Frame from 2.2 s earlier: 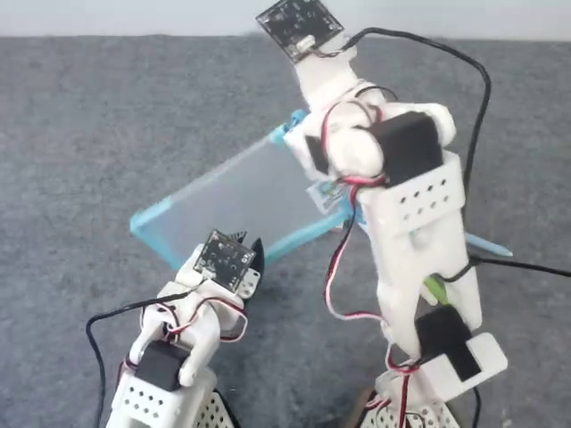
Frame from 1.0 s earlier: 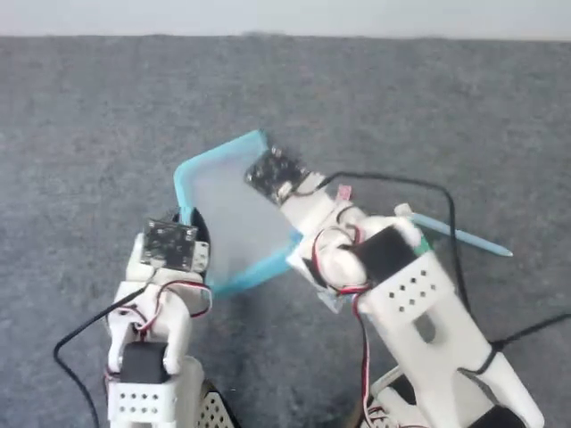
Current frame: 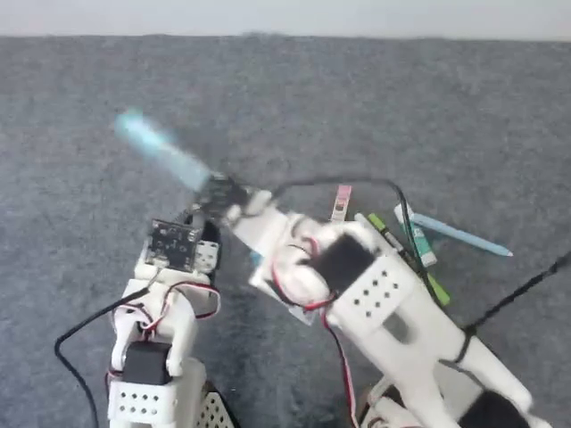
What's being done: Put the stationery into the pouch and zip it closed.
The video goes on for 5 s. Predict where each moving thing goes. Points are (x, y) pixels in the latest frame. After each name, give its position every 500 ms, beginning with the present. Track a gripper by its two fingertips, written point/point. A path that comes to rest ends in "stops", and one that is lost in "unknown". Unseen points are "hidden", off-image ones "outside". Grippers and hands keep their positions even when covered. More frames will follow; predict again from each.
translucent blue zip pouch: (198, 185) (223, 179) (192, 214) (194, 193) (188, 210) (190, 223) (203, 226) (211, 225) (236, 209) (245, 215) (232, 203)
left gripper: (192, 208)/(208, 209) (143, 207)/(158, 206) (178, 219)/(226, 234) (213, 221)/(266, 250) (225, 219)/(280, 252) (233, 225)/(286, 259) (238, 233)/(287, 267) (236, 230)/(284, 262) (217, 223)/(266, 247) (194, 217)/(246, 237) (181, 214)/(235, 230)
right gripper: (270, 251)/(265, 257) (299, 259)/(293, 264) (298, 258)/(292, 263) (298, 242)/(292, 247) (297, 245)/(290, 250) (300, 243)/(293, 249) (308, 236)/(302, 242) (319, 233)/(313, 239) (360, 236)/(352, 241) (342, 252)/(335, 257) (305, 239)/(297, 246)

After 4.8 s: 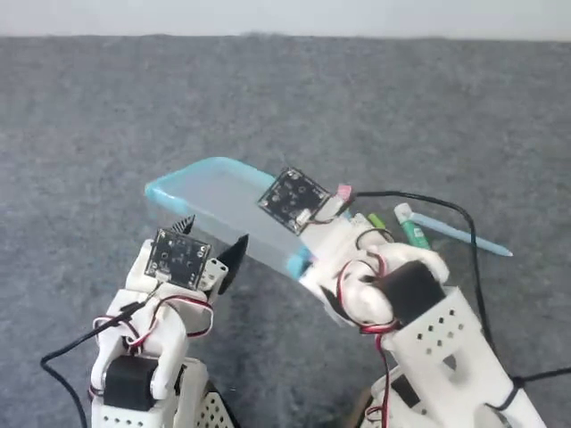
translucent blue zip pouch: (239, 215) (220, 186) (215, 177) (216, 177) (216, 177) (216, 175) (228, 169) (260, 161) (277, 175) (298, 184) (286, 186)
left gripper: (195, 214)/(249, 234) (159, 215)/(214, 224) (147, 215)/(204, 219) (165, 212)/(222, 220) (182, 209)/(240, 221) (194, 206)/(250, 221) (198, 206)/(248, 222) (200, 205)/(244, 222) (208, 210)/(247, 227) (211, 205)/(249, 227) (211, 205)/(231, 220)
right gripper: (320, 259)/(314, 264) (282, 211)/(272, 220) (280, 194)/(258, 212) (283, 198)/(263, 215) (286, 201)/(267, 218) (282, 210)/(270, 222) (284, 242)/(278, 249) (291, 268)/(285, 276) (275, 284)/(270, 291) (267, 308)/(265, 317) (266, 296)/(259, 311)

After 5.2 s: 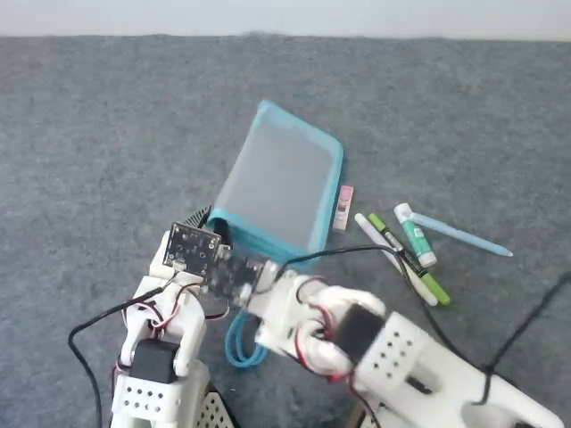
translucent blue zip pouch: (281, 187) (278, 184) (250, 173) (238, 174) (227, 177) (220, 180) (220, 181) (220, 182) (220, 183) (220, 183) (227, 183)
left gripper: (211, 205)/(224, 217) (211, 206)/(220, 214) (187, 205)/(196, 211) (177, 204)/(186, 210) (166, 203)/(175, 209) (160, 204)/(169, 209) (158, 204)/(168, 210) (159, 205)/(169, 210) (163, 207)/(172, 212) (166, 208)/(175, 215) (173, 210)/(186, 218)
right gripper: (265, 292)/(257, 309) (269, 264)/(250, 288) (268, 256)/(228, 284) (264, 254)/(227, 279) (259, 250)/(224, 272) (247, 249)/(215, 269) (224, 249)/(202, 266) (209, 245)/(198, 256) (213, 246)/(203, 256) (217, 248)/(209, 256) (233, 255)/(226, 262)

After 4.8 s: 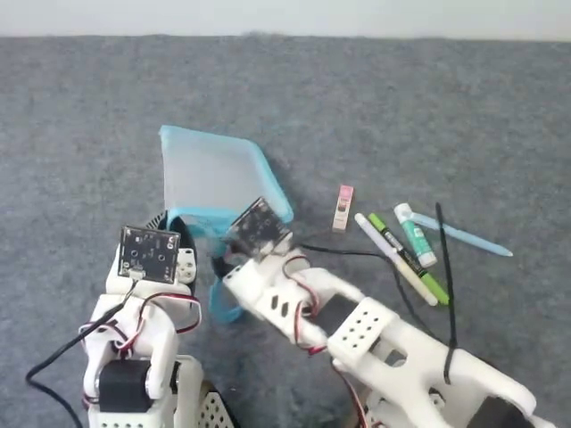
translucent blue zip pouch: (220, 184) (237, 183) (254, 182) (263, 197) (252, 198) (240, 198) (231, 197) stops
left gripper: (168, 210)/(177, 216) (182, 211)/(201, 222) (195, 212)/(225, 229) (206, 208)/(224, 215) (193, 208)/(205, 214) (180, 208)/(188, 213) (170, 208)/(178, 213) stops
right gripper: (219, 249)/(212, 256) (253, 265)/(246, 272) (286, 280)/(279, 288) (297, 295)/(291, 302) (305, 280)/(299, 287) (317, 267)/(311, 274) (333, 263)/(320, 276) (370, 258)/(349, 279) (444, 239)/(423, 258) (474, 233)/(457, 249) (477, 237)/(464, 249)

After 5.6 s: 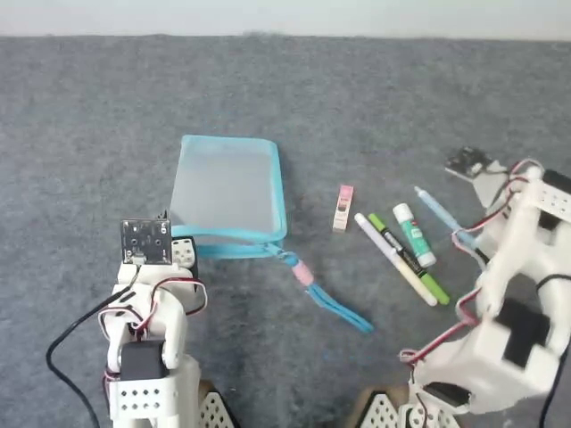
translucent blue zip pouch: (227, 197) (226, 196) (225, 195) (224, 194) (224, 194) (226, 194) (234, 191) (242, 188) (254, 187) stops
light blue pen: (454, 225) (380, 239) (305, 254) (271, 259) (268, 272) (268, 259) (275, 244) (282, 229) (272, 218) hidden hidden
left gripper: (167, 210)/(174, 214) (166, 208)/(173, 213) (165, 206)/(173, 211) (164, 205)/(172, 210) (164, 205)/(172, 210) (167, 206)/(176, 211) (183, 209)/(192, 214) (199, 212)/(209, 216) (208, 214)/(217, 218) (210, 214)/(219, 218) (203, 212)/(212, 217)
right gripper: (480, 241)/(472, 249) (409, 253)/(401, 262) (337, 266)/(330, 276) (305, 271)/(298, 281) (300, 281)/(294, 291) (301, 270)/(294, 280) (312, 254)/(306, 265) (323, 238)/(318, 251) (297, 225)/(290, 236) (264, 206)/(250, 221) (311, 210)/(295, 227)

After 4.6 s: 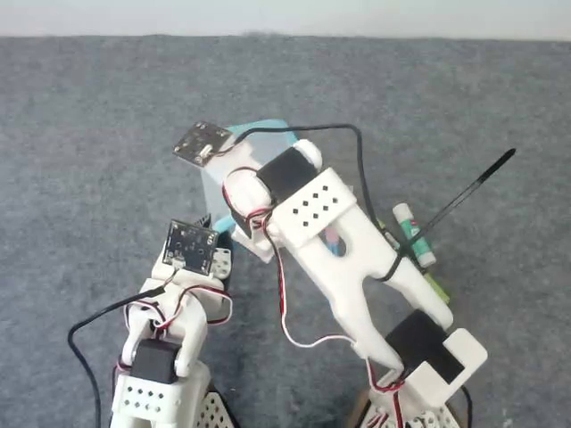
green and white glue stick: (415, 235) (415, 235) (415, 235) hidden hidden (420, 231) (419, 225) (391, 237) (347, 266) (311, 289) hidden
green and black marker: (409, 259) (409, 259) (409, 259) (409, 259) (415, 259) (431, 259) (434, 263) stops
left gripper: (211, 214)/(219, 218) (201, 211)/(210, 216) (192, 209)/(201, 214) (188, 208)/(197, 213) (188, 208)/(197, 213) (188, 208)/(197, 213) (188, 208)/(197, 213) (188, 208)/(197, 213) (188, 208)/(197, 213) (191, 209)/(200, 214) (204, 213)/(213, 218)
right gripper: (257, 202)/(242, 218) (325, 213)/(309, 229) (393, 224)/(376, 241) (423, 232)/(404, 251) (429, 236)/(409, 255) (436, 237)/(420, 254) (439, 233)/(425, 249) (414, 246)/(401, 261) (371, 272)/(360, 287) (332, 285)/(322, 300) (304, 245)/(292, 260)

